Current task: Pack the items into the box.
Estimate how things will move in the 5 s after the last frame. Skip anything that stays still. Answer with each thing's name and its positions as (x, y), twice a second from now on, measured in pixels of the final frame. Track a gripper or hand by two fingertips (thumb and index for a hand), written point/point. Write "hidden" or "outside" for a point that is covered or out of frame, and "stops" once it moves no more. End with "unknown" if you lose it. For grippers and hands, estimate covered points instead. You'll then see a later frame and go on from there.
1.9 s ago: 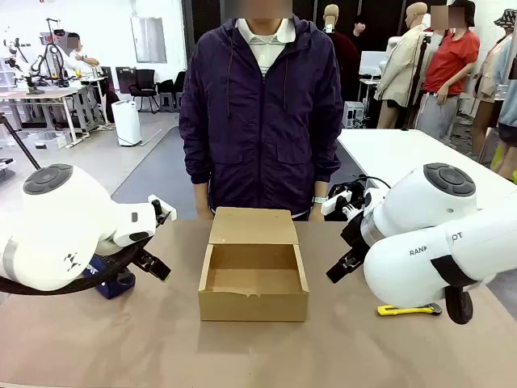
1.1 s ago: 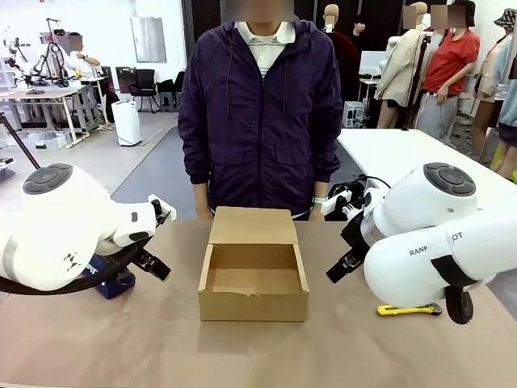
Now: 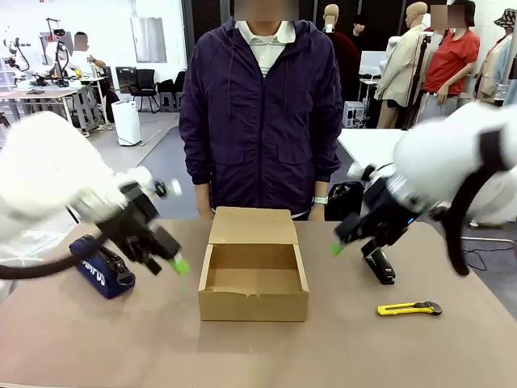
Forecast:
hand on the left: (214, 222)/(208, 233) (216, 222)/(210, 232) (217, 221)/(212, 232) (218, 221)/(214, 231) (206, 221)/(200, 232) (205, 221)/(199, 233) (211, 221)/(205, 233) (220, 221)/(215, 232) (230, 221)/(225, 231) (229, 221)/(224, 231) (220, 223)/(215, 233)
hand on the right: (308, 226)/(313, 237) (316, 223)/(325, 234) (327, 217)/(345, 230) (339, 211)/(364, 226) (337, 211)/(364, 226) (336, 212)/(363, 227) (339, 213)/(364, 228) (314, 215)/(323, 220) (317, 224)/(322, 232) (316, 227)/(321, 237) (306, 227)/(310, 237)
robot's left gripper: (184, 274)/(160, 272) (60, 175)/(53, 207) (7, 180)/(2, 217) (19, 176)/(13, 213) stops
robot's right gripper: (364, 255)/(334, 252) (460, 206)/(447, 167) outside outside outside (465, 230)/(442, 195) (429, 253)/(391, 247) (433, 257)/(393, 251) (412, 278)/(374, 276) (404, 272)/(369, 268) (406, 269)/(372, 268)

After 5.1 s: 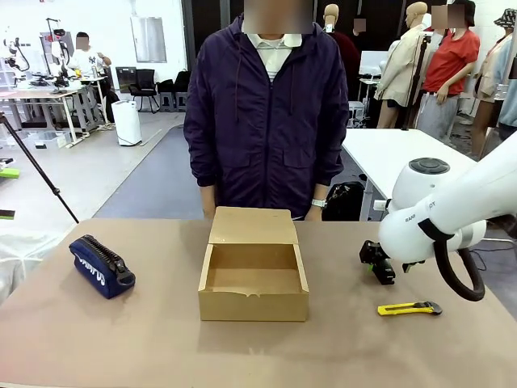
black stapler: (380, 264) (380, 264) (377, 264) (384, 247) (391, 230) (442, 247) (431, 244) (300, 220) (280, 249) (260, 279) (260, 276)
hand on the left: (218, 223)/(213, 234) (217, 224)/(212, 234) (217, 220)/(213, 231) (222, 220)/(218, 232) (228, 221)/(224, 232) (218, 224)/(213, 234) (225, 224)/(221, 234) stops
robot's right gripper: (404, 270)/(370, 269) (395, 272)/(368, 271) (386, 272)/(375, 272) (384, 268)/(373, 268) (394, 235)/(382, 236) (458, 258)/(444, 257) (444, 255)/(431, 254) (310, 230)/(302, 235) (262, 259)/(259, 270) (272, 278)/(270, 289) (272, 275)/(269, 286)

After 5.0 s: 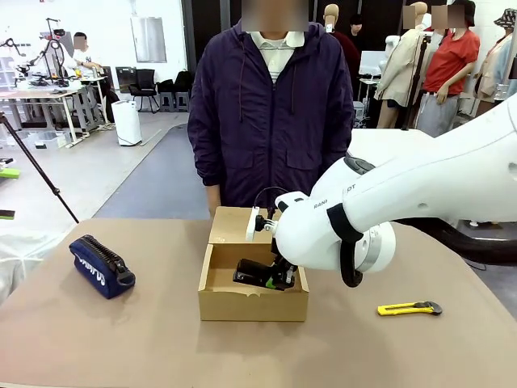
black stapler: (260, 276) (263, 299) stops
hand on the left: (223, 223)/(218, 234) (222, 223)/(217, 234) (220, 223)/(215, 234) (218, 222)/(213, 233) (217, 221)/(212, 232) (214, 220)/(209, 231) (208, 221)/(203, 232) (204, 221)/(199, 232) (204, 221)/(199, 232) (206, 221)/(201, 233) (221, 221)/(216, 232)
hand on the right: outside outside outside (304, 223)/(307, 233) (301, 215)/(305, 224) (310, 216)/(318, 225) (334, 229)/(354, 241) (354, 240)/(382, 255) (353, 240)/(381, 255) (353, 239)/(380, 255) (319, 214)/(320, 222)
robot's right gripper: (272, 275)/(269, 286) (277, 255)/(271, 280) (286, 231)/(275, 260) (396, 240)/(379, 246) (495, 232)/(492, 197) (489, 231)/(489, 191) (493, 229)/(493, 190) (493, 230)/(493, 191) (493, 230)/(493, 191) (452, 267)/(421, 254) (492, 266)/(448, 276)

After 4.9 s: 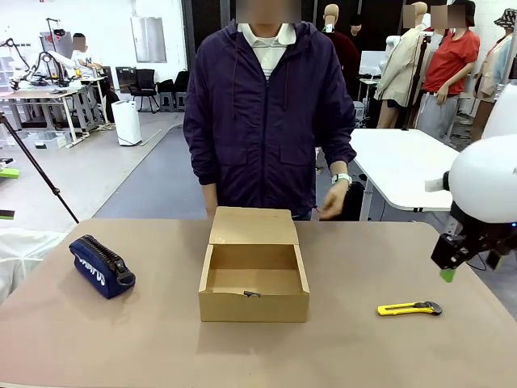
hand on the right: (319, 211)/(320, 219) (317, 225)/(322, 234) (309, 224)/(314, 234) (305, 224)/(309, 234) (304, 225)/(307, 235) (306, 227)/(310, 238) stops
robot's right gripper: (485, 268)/(442, 278) (480, 270)/(439, 280) (431, 273)/(413, 291) (404, 269)/(414, 301) (405, 265)/(415, 297) (403, 294)/(417, 323) (404, 302)/(418, 328) (405, 300)/(418, 326) (405, 307)/(412, 322) (408, 318)/(408, 319) (409, 321)/(409, 321)

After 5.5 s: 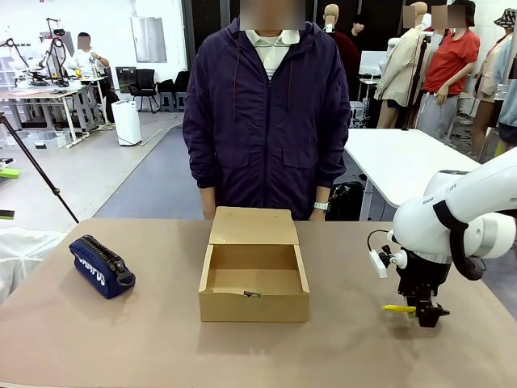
yellow utility knife: (416, 310) (428, 288) (440, 266) (423, 246) (350, 233) (281, 236) (258, 256) (254, 278) (258, 293) stops
robot's right gripper: (412, 321)/(412, 321) (448, 274)/(448, 274) (443, 267)/(443, 267) (438, 265)/(438, 265) (347, 249)/(347, 249) (276, 248)/(276, 248) (255, 270)/(255, 270) (256, 279)/(257, 283) (261, 267)/(263, 282) (264, 255)/(265, 277) (307, 230)/(304, 241)

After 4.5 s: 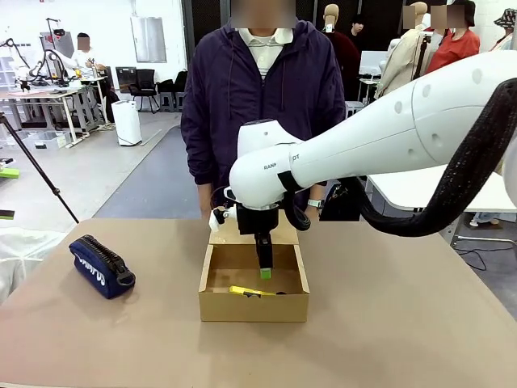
hand on the left: (215, 221)/(210, 232) (215, 221)/(210, 232) (215, 221)/(210, 232) (216, 221)/(211, 232) (219, 203)/(213, 215) (233, 144)/(224, 156) (237, 174)/(227, 187) (242, 204)/(231, 217) (245, 210)/(235, 221) (242, 195)/(237, 205) (221, 212)/(216, 223)
hand on the right: (301, 226)/(305, 237) (301, 226)/(304, 237) (301, 226)/(304, 237) (302, 227)/(305, 237) (303, 209)/(307, 220) (295, 149)/(305, 161) (278, 179)/(289, 192) (261, 209)/(274, 223) (253, 212)/(265, 225) (259, 196)/(265, 207) (298, 218)/(303, 229)
robot's left gripper: (16, 176)/(11, 213) (16, 176)/(11, 213) (16, 176)/(11, 213) (16, 176)/(11, 213) (16, 176)/(11, 213) (16, 176)/(11, 213) (16, 176)/(11, 213) (16, 176)/(11, 213) (106, 177)/(92, 207) (174, 189)/(154, 214) (179, 191)/(160, 216)
robot's right gripper: (264, 255)/(265, 277) (307, 230)/(304, 241) (419, 237)/(415, 217) (445, 247)/(448, 216) (441, 261)/(442, 230) (442, 259)/(443, 228) (442, 259)/(443, 228) (442, 259)/(443, 228) (386, 234)/(377, 206) (354, 234)/(335, 212) (340, 233)/(323, 209)

